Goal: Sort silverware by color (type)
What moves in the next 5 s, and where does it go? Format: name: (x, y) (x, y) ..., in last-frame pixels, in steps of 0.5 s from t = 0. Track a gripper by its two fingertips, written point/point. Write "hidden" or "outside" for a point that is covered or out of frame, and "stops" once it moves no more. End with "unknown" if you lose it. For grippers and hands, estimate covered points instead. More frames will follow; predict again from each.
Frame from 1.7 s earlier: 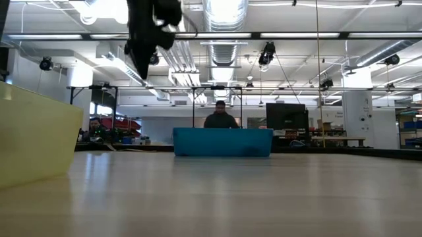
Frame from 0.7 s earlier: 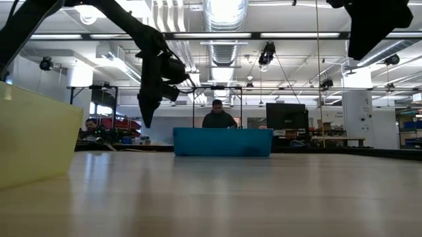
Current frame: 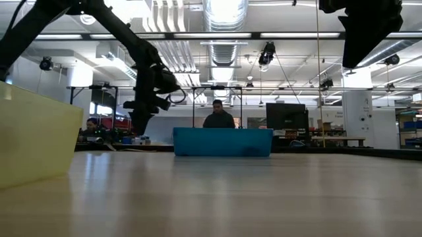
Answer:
robot's left gripper: (142, 133)/(140, 134) (139, 142)/(136, 143) (138, 144)/(136, 144) (141, 146)/(139, 146) (147, 138)/(146, 138) (143, 140)/(144, 141) (144, 147)/(145, 146) (145, 144)/(146, 143) (141, 146)/(142, 145) (137, 148)/(138, 147) (137, 144)/(138, 143)
robot's right gripper: (347, 64)/(350, 65) (347, 72)/(350, 72) (346, 72)/(350, 72) (344, 72)/(348, 72) (343, 71)/(347, 72) (341, 71)/(346, 72) (341, 71)/(346, 72) (344, 77)/(349, 77) stops

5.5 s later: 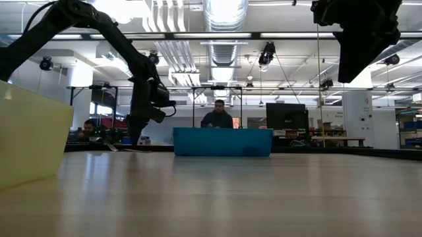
pale pink plastic fork: (128, 149) (127, 149) (126, 149) (124, 150) (122, 150) (120, 150) (124, 141) (159, 113) (216, 93) (223, 118) hidden
robot's left gripper: (134, 144)/(135, 144) (130, 148)/(130, 148) (129, 146)/(129, 146) (129, 146)/(128, 146) (126, 150)/(125, 150) (126, 150)/(126, 150) (123, 144)/(123, 144) (158, 114)/(158, 114) (225, 94)/(225, 94) (220, 114)/(221, 113) (230, 95)/(232, 91)
robot's right gripper: (343, 79)/(347, 79) (341, 79)/(345, 79) (341, 78)/(345, 79) (341, 78)/(345, 79) (341, 78)/(345, 79) (342, 80)/(345, 80) (344, 84)/(348, 84) (346, 83)/(349, 83) (347, 79)/(349, 79) (361, 76)/(363, 76) (364, 65)/(367, 66)

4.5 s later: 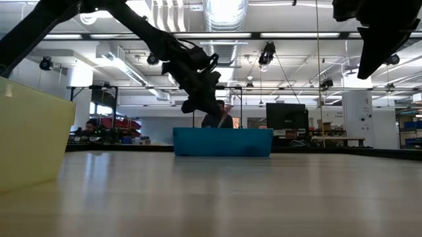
robot's left gripper: (220, 114)/(221, 113) (230, 95)/(232, 91) (232, 20)/(231, 12) outside outside outside outside (73, 18)/(62, 9) (120, 75)/(119, 71) (122, 81)/(123, 78) (122, 80)/(123, 77)
robot's right gripper: (361, 76)/(363, 76) (364, 65)/(367, 66) (342, 46)/(343, 51) (342, 45)/(340, 52) (340, 67)/(338, 74) (347, 78)/(353, 80) (336, 73)/(337, 78) (338, 70)/(337, 75) stops

